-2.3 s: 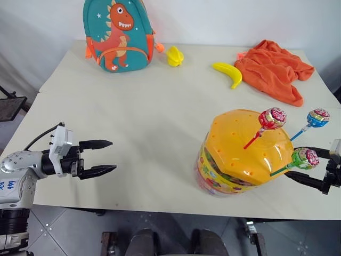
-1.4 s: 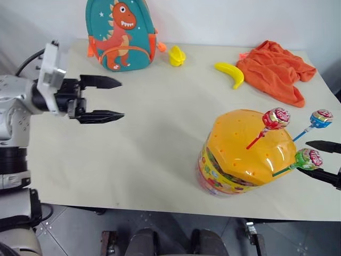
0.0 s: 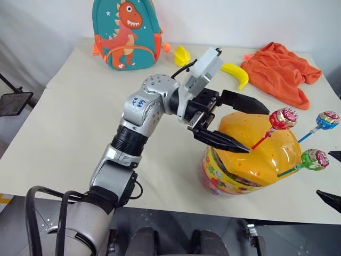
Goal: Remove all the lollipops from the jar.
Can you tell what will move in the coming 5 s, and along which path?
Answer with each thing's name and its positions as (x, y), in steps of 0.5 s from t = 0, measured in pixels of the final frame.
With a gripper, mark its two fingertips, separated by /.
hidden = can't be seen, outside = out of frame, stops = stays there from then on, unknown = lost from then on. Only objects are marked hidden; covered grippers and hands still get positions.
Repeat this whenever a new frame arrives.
red lollipop: (279, 123) (275, 97) (270, 65) (219, 79) (147, 119) (125, 126) (129, 119) (128, 118) (127, 118) (126, 118) (124, 119)
blue lollipop: (323, 123) (321, 122) (319, 121) (322, 125) (322, 125) (321, 125) (320, 124) (319, 124) (319, 124) (322, 122) (335, 123)
green lollipop: (310, 162) (304, 159) (296, 156) (297, 158) (300, 160) (301, 161) (300, 161) (299, 161) (299, 160) (297, 156) (297, 157)
left gripper: (270, 113)/(250, 151) (266, 100)/(257, 127) (261, 79)/(263, 89) (212, 92)/(215, 97) (145, 127)/(146, 131) (114, 121)/(123, 131) (136, 102)/(140, 125) (157, 99)/(151, 131) (161, 101)/(152, 137) (159, 104)/(149, 142) (157, 107)/(147, 145)
right gripper: (328, 153)/(316, 191) (334, 152)/(324, 192) (340, 150)/(331, 190) (335, 144)/(325, 184) (326, 142)/(318, 180) (326, 143)/(319, 179) (324, 138)/(313, 171) (311, 126)/(304, 166) (298, 121)/(298, 152) (300, 122)/(299, 126) (326, 113)/(326, 116)

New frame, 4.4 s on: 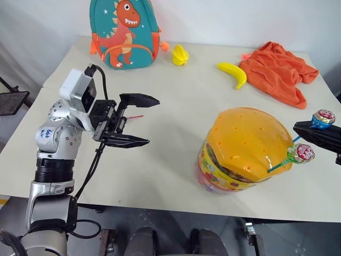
red lollipop: (127, 118) (125, 119) (123, 119) (122, 119) (123, 119) (125, 118) (124, 118) (124, 118) (124, 119) (121, 119) (119, 120)
blue lollipop: (319, 122) (332, 123) (334, 134) (323, 149) (318, 144) (314, 139) (311, 139) (310, 140) (310, 140) (308, 138) (306, 137)
green lollipop: (297, 156) (297, 157) (297, 157) (296, 157) (297, 157) (300, 157) (297, 157) (307, 129) (326, 85) hidden (335, 156)
left gripper: (160, 103)/(150, 141) (158, 106)/(147, 144) (153, 111)/(142, 149) (148, 116)/(136, 156) (148, 113)/(137, 151) (149, 106)/(140, 142) (150, 106)/(141, 142) (150, 107)/(140, 143) (147, 108)/(137, 144) (144, 109)/(134, 144) (147, 111)/(137, 146)
right gripper: (295, 124)/(293, 129) (320, 115)/(320, 118) (329, 126)/(329, 129) (317, 150)/(313, 153) (315, 138)/(309, 155) (300, 132)/(303, 176) (271, 150)/(277, 179) (277, 126)/(276, 133) (316, 98)/(315, 103) (333, 139)/(332, 142) (328, 157)/(324, 159)

